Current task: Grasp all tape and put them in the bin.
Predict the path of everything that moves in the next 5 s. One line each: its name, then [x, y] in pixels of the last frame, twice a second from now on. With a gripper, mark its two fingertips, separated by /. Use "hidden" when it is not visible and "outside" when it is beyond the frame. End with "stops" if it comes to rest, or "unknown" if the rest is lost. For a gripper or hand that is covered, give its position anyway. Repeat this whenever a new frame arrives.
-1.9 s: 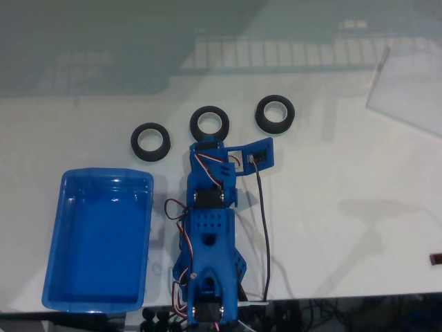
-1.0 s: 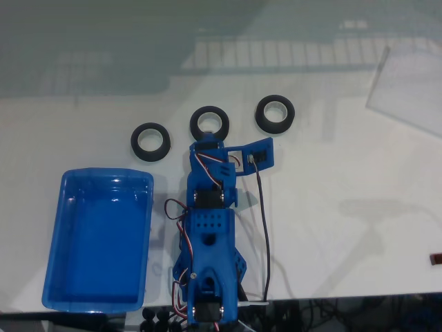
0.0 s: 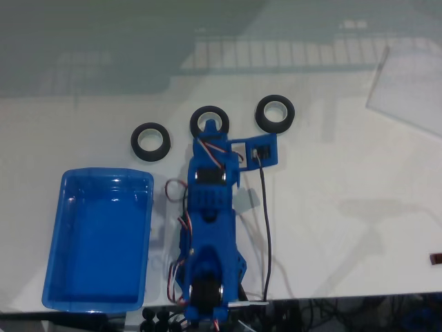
black tape roll: [209, 124] hidden hidden hidden hidden hidden [81, 216] [80, 232] [77, 256] [73, 276] [73, 278]
gripper: [219, 140]/[200, 139] [219, 135]/[201, 135] [216, 138]/[200, 140] [217, 132]/[213, 132] [182, 111]/[178, 113] [112, 172]/[110, 176] [97, 208]/[96, 213] [97, 207]/[91, 227] [106, 179]/[95, 198] [159, 147]/[140, 160] [165, 151]/[148, 164]

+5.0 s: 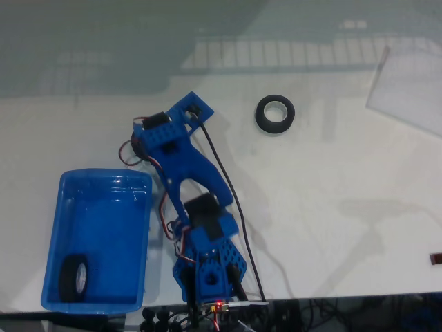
black tape roll: [151, 142] [150, 141] [142, 140] [117, 145] [94, 187] [88, 227] [91, 237] stops
gripper: [165, 151]/[148, 164] [164, 151]/[150, 162] [161, 144]/[159, 146] [144, 135]/[141, 138] [108, 179]/[106, 183] [99, 213]/[99, 217] [101, 208]/[95, 235] [131, 122]/[111, 133] [228, 101]/[208, 92] [260, 115]/[245, 100] [265, 123]/[251, 109]

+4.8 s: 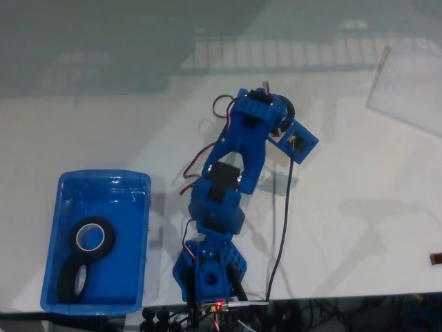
black tape roll: [275, 114] [275, 114] [273, 113] [266, 102] [232, 71] [137, 94] [81, 178] [75, 207] [75, 213] [75, 220] [75, 220]
gripper: [266, 119]/[252, 104] [263, 127]/[250, 114] [262, 127]/[260, 124] [268, 115]/[266, 112] [236, 78]/[232, 76] [149, 104]/[145, 106] [98, 181]/[96, 185] [93, 205]/[91, 209] [95, 200]/[83, 225] [96, 170]/[75, 195] [189, 103]/[163, 106]

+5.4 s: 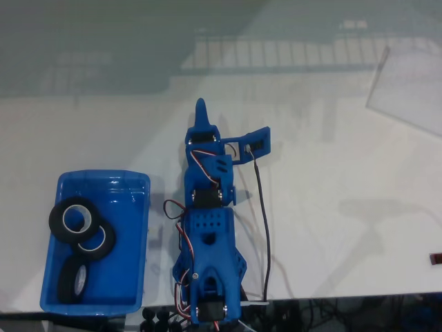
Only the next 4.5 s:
gripper: [210, 117]/[189, 117] [213, 132]/[211, 132] stops

